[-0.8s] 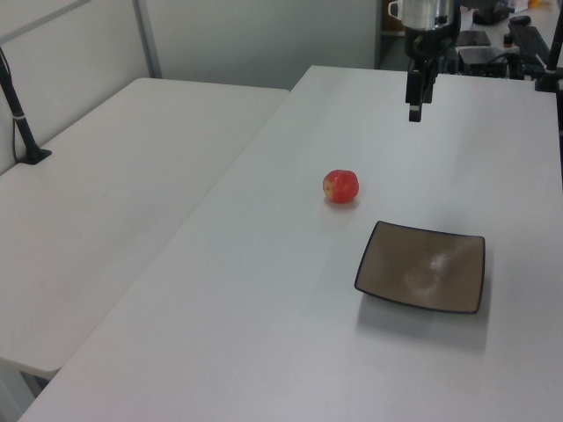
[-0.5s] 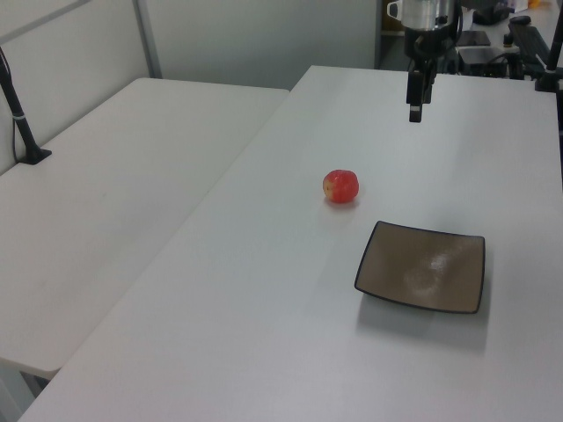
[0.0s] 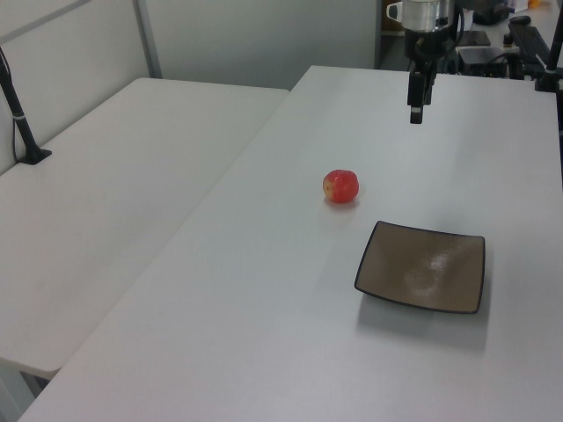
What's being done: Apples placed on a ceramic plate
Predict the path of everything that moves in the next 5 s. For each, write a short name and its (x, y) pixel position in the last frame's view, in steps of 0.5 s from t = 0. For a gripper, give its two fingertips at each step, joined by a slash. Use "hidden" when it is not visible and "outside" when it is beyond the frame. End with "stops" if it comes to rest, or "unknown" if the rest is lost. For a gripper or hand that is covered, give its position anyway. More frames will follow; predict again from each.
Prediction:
red apple: (340, 186) (340, 186) (340, 186) (340, 186) (340, 186) (340, 186) (340, 186) (335, 183) (329, 178) (330, 169) (357, 179)
gripper: (425, 105)/(416, 123) (420, 105)/(421, 124) (391, 108)/(398, 130) (367, 126)/(380, 150) (346, 138)/(360, 163) (342, 148)/(357, 173) (339, 161)/(355, 185) (334, 168)/(344, 185) (332, 164)/(341, 181) (330, 155)/(339, 172) (360, 166)/(372, 183)

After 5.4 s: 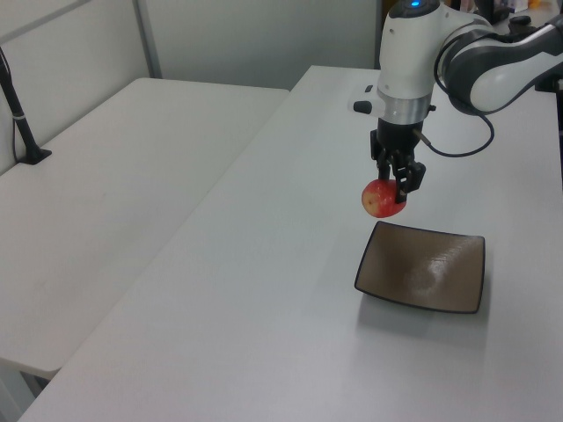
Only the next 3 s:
red apple: (384, 198) (405, 235) (441, 276) (416, 255) (435, 259) (418, 267) (419, 266)
gripper: (383, 183)/(398, 200) (382, 177)/(407, 203) (383, 175)/(405, 202) (393, 144)/(395, 169) (410, 103)/(399, 121) (416, 90)/(405, 106) (417, 93)/(407, 109)

